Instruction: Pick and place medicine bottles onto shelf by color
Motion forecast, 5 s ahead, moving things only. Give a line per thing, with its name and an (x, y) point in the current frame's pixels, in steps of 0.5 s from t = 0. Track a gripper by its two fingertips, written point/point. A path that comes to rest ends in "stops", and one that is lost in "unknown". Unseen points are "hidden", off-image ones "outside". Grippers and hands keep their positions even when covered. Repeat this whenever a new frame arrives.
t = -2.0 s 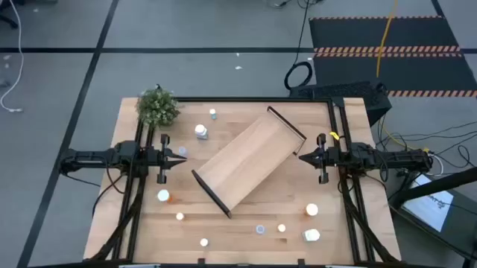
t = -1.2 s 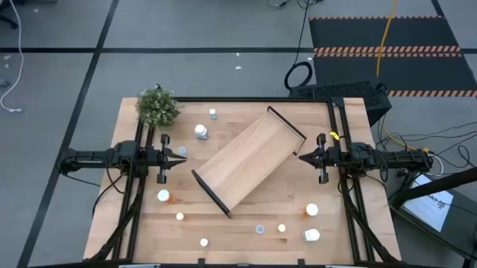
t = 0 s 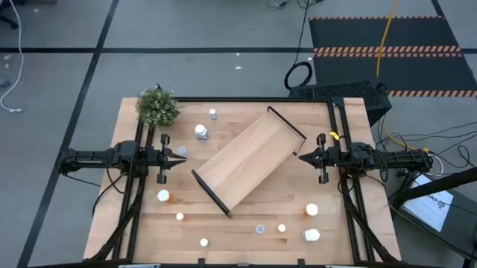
robot's left gripper: (187, 159)/(187, 161) (187, 159)/(187, 161) (187, 159)/(187, 161) (187, 159)/(187, 161) (187, 159)/(187, 161) (187, 159)/(187, 161) (187, 159)/(187, 161) (186, 158)/(186, 160) (180, 149)/(180, 150) (175, 136)/(175, 137) (181, 140)/(181, 141)

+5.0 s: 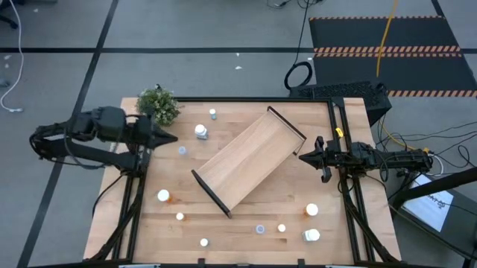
robot's left gripper: (181, 140)/(181, 141) (194, 148)/(194, 149) (194, 148)/(194, 149) (194, 153)/(194, 154) (196, 155)/(196, 156) (201, 158)/(201, 159) (204, 156)/(204, 157) (205, 155)/(205, 156) (205, 151)/(205, 152) (205, 144)/(205, 145) (205, 144)/(205, 145)
robot's right gripper: (298, 158)/(298, 158) (302, 155)/(302, 155) (296, 150)/(296, 150) (284, 155)/(284, 155) (277, 161)/(277, 161) (279, 170)/(279, 170) (290, 184)/(290, 184) (303, 201)/(303, 198) (308, 222)/(309, 212) (310, 221)/(310, 205) (311, 219)/(310, 202)

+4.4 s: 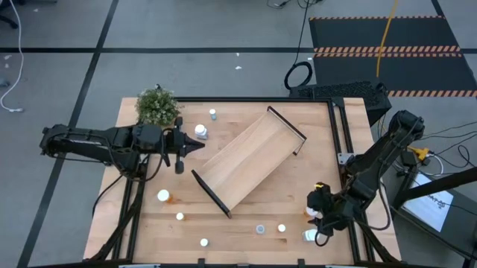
orange bottle with white cap: (310, 211) (310, 211) (310, 211) (310, 211) (309, 207) (308, 203) (305, 196) (291, 186) (281, 166) (272, 142) (262, 115)
robot's right gripper: (308, 223)/(309, 207) (311, 219)/(311, 202) (309, 216)/(309, 200) (313, 216)/(313, 201) (312, 216)/(312, 205) (312, 214)/(312, 204) (305, 202)/(308, 193) (292, 192)/(293, 183) (282, 172)/(283, 163) (276, 147)/(278, 137) (261, 118)/(265, 109)

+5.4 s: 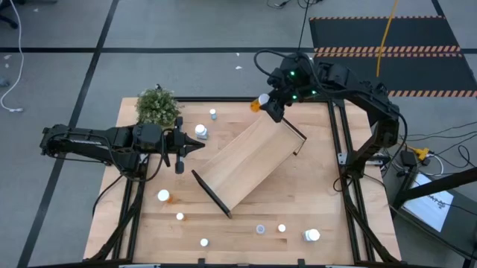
orange bottle with white cap: (259, 103) hidden hidden hidden hidden hidden (268, 122) stops
robot's left gripper: (205, 145)/(205, 145) (205, 145)/(205, 145) (205, 145)/(205, 146) (205, 145)/(205, 146) (205, 145)/(205, 146) (205, 145)/(205, 146) (205, 145)/(205, 146) (205, 145)/(205, 146) (196, 161)/(196, 163) (173, 174)/(173, 183) (166, 182)/(166, 199)
robot's right gripper: (260, 108)/(265, 99) (265, 104)/(271, 96) (261, 115)/(266, 106) (262, 118)/(268, 110) (265, 126)/(270, 117) (265, 126)/(271, 117) (265, 125)/(272, 115) (265, 131)/(272, 120) (266, 154)/(271, 140) (267, 183)/(269, 168) (275, 197)/(275, 181)

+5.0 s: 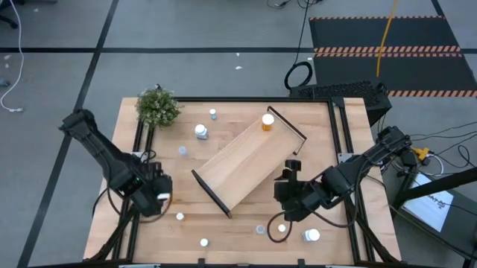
orange bottle with white cap: (165, 197) (165, 197) hidden hidden (170, 202) (179, 197) (202, 184) (224, 177) (234, 177) stops
robot's left gripper: (166, 182)/(166, 199) (162, 185)/(162, 201) (165, 188)/(164, 200) (165, 191)/(163, 202) (167, 192)/(166, 203) (181, 192)/(178, 206) (200, 171)/(199, 185) (227, 170)/(227, 183) (232, 170)/(232, 183) stops
robot's right gripper: (275, 197)/(275, 181) (273, 198)/(274, 182) (273, 198)/(273, 183) (271, 199)/(271, 184) (248, 197)/(248, 181) (237, 189)/(239, 173) (234, 186)/(236, 170) (234, 183)/(237, 165) (234, 188)/(235, 171) (232, 185)/(234, 169) (232, 183)/(233, 172)

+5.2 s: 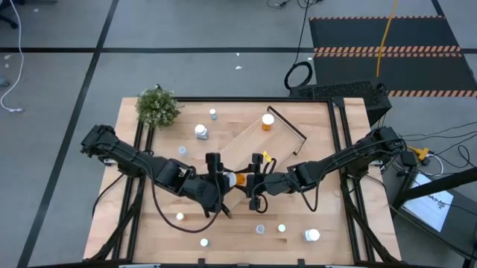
orange bottle with white cap: (236, 179) (239, 176) (257, 163) (273, 150) (280, 141) (284, 136) stops
robot's right gripper: (232, 183)/(233, 172) (236, 181)/(237, 169) (253, 173)/(254, 161) (273, 146)/(278, 137) (277, 138)/(284, 131) (278, 139)/(285, 131) (277, 142)/(284, 135) (277, 141)/(284, 134) (276, 141)/(284, 133) (278, 139)/(286, 131) (284, 141)/(292, 131)

